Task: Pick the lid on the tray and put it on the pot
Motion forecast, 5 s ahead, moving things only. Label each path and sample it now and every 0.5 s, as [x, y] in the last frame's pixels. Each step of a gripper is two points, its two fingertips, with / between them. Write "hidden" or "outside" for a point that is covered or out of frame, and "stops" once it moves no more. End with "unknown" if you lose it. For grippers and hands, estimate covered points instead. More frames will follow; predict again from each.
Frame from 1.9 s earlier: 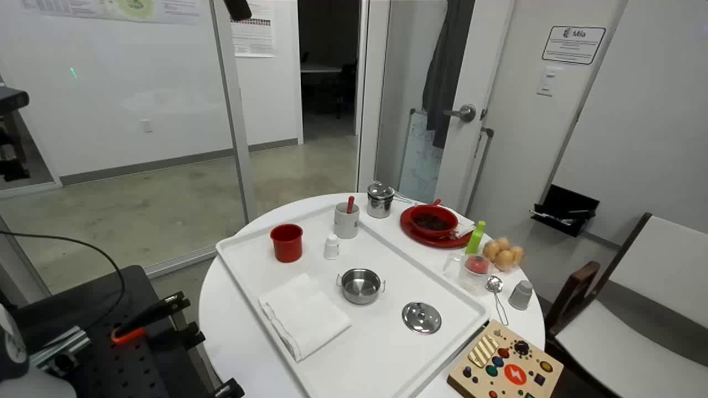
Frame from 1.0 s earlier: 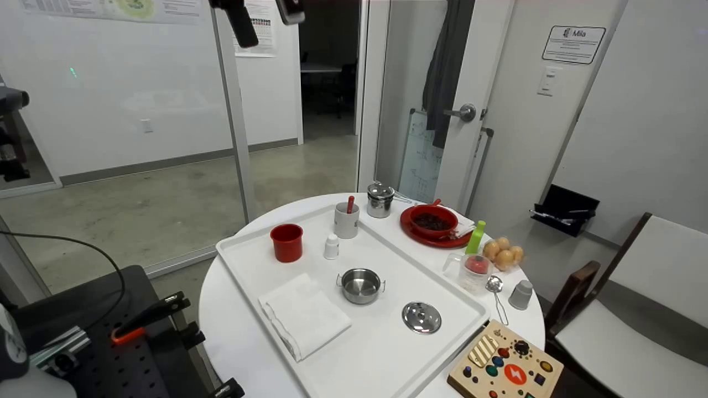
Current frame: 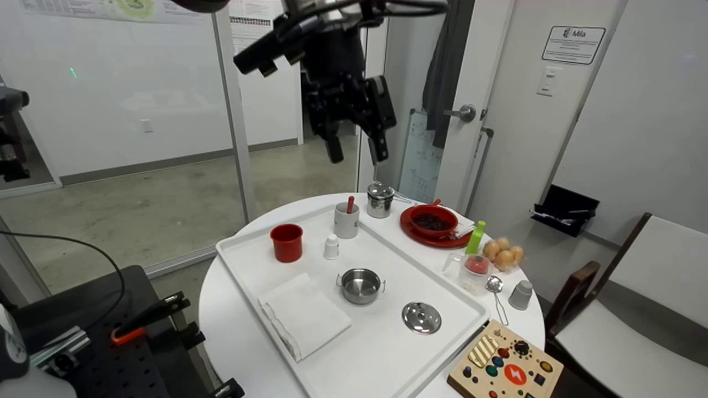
gripper: [384, 164]/[343, 163] [394, 191]/[355, 187] [399, 199]/[358, 198] [419, 229]/[378, 224] [435, 256]/[396, 248] [435, 270]/[398, 264] [437, 274]/[401, 267] [431, 301]/[401, 287] [428, 320]/[400, 302] [439, 312]/[411, 294] [441, 319]/[413, 301]

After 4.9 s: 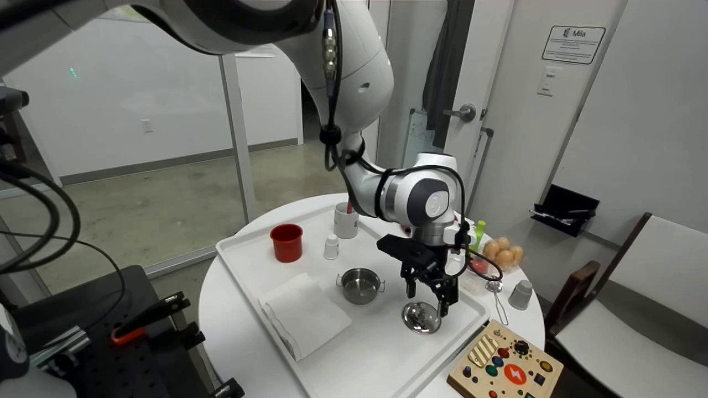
round metal lid: [421, 317] [421, 317] [423, 315] [426, 308] [430, 301] [421, 292] [404, 281] [386, 271] [376, 269] [368, 269] [365, 275]
gripper: [441, 317]/[412, 299] [441, 324]/[413, 305] [436, 324]/[413, 310] [431, 319]/[425, 315] [434, 310]/[428, 307] [430, 284]/[424, 281] [408, 272]/[401, 270] [389, 267]/[383, 265] [380, 264]/[374, 262] [373, 265]/[366, 264] [366, 271]/[360, 270]

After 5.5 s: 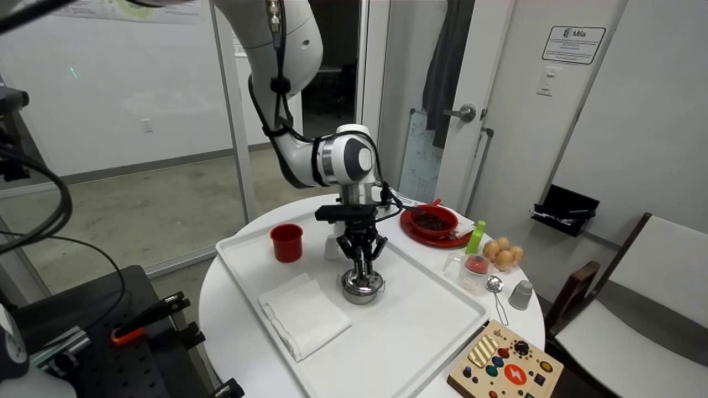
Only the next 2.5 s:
gripper: [368, 276]/[362, 275] [371, 277]/[365, 276] [371, 277]/[365, 276] [368, 278]/[362, 277] [374, 278]/[356, 277] [387, 261]/[355, 257]

